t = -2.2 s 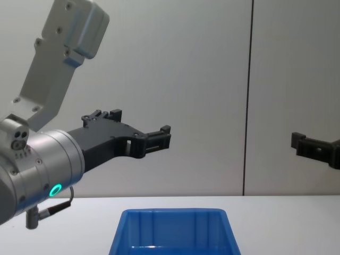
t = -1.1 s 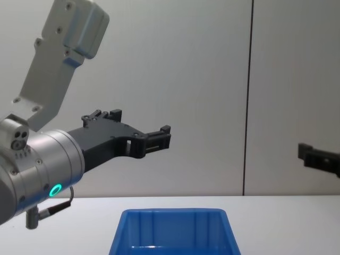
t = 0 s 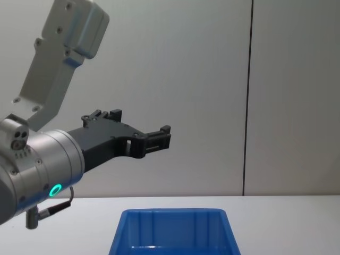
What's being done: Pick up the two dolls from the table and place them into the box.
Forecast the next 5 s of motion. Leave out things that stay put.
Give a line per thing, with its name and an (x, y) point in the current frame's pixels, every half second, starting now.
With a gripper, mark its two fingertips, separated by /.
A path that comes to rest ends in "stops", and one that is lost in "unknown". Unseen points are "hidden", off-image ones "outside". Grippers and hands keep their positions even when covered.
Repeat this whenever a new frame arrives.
brown toy horse: hidden hidden hidden (337, 248) (317, 202) (252, 177) (201, 234) hidden hidden hidden hidden
robot's right gripper: outside outside outside outside (310, 226)/(326, 214) (245, 192)/(260, 179) (189, 212)/(209, 191) (183, 218)/(217, 185) (229, 231)/(263, 200) outside/(308, 237) outside

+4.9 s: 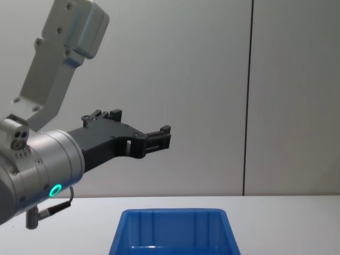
pink toy pig: hidden hidden hidden (292, 233) (243, 182) (149, 249) (165, 253) stops
robot's left gripper: (118, 114)/(163, 130) (118, 114)/(163, 130) (118, 114)/(163, 130) (118, 114)/(163, 130) (118, 114)/(163, 130) (118, 114)/(163, 130) (118, 114)/(163, 130) (118, 114)/(163, 130) (101, 125)/(147, 143) (46, 168)/(96, 186) (21, 210)/(71, 227)
robot's right gripper: outside outside outside outside/(303, 248) (242, 203)/(254, 190) (194, 209)/(217, 186) (200, 207)/(232, 176) (240, 209)/(272, 180) (257, 210)/(288, 183) (261, 211)/(293, 183) (262, 211)/(294, 183)

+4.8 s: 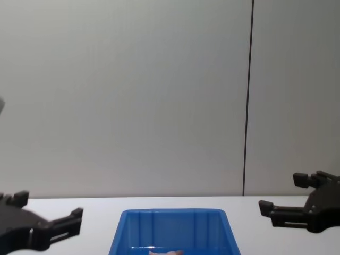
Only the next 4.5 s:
robot's left gripper: (26, 196)/(77, 212) (21, 236)/(68, 252) outside outside outside outside outside (89, 214)/(103, 221) (154, 181)/(176, 192) (165, 163)/(205, 181)

